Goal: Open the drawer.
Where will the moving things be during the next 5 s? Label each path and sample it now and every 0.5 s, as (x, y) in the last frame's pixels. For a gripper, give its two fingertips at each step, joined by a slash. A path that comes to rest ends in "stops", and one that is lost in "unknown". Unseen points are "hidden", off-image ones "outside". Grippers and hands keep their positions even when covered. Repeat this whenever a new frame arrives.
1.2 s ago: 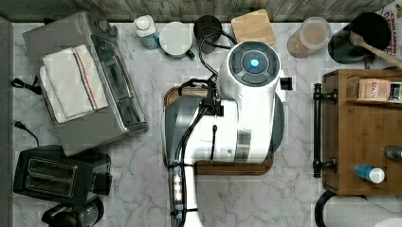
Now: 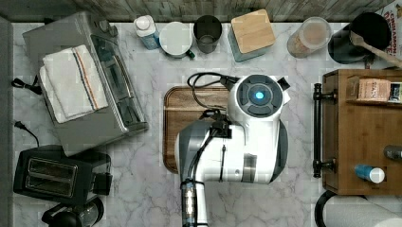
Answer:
gripper: (258, 122)/(227, 117) (284, 124)/(254, 120) (319, 131)/(290, 125) (338, 134)/(308, 132) (344, 124)/(314, 122) (344, 118)/(314, 115) (330, 130)/(302, 128) (330, 123)/(301, 121) (327, 125)/(300, 123) (325, 127)/(298, 124) (323, 130)/(297, 127)

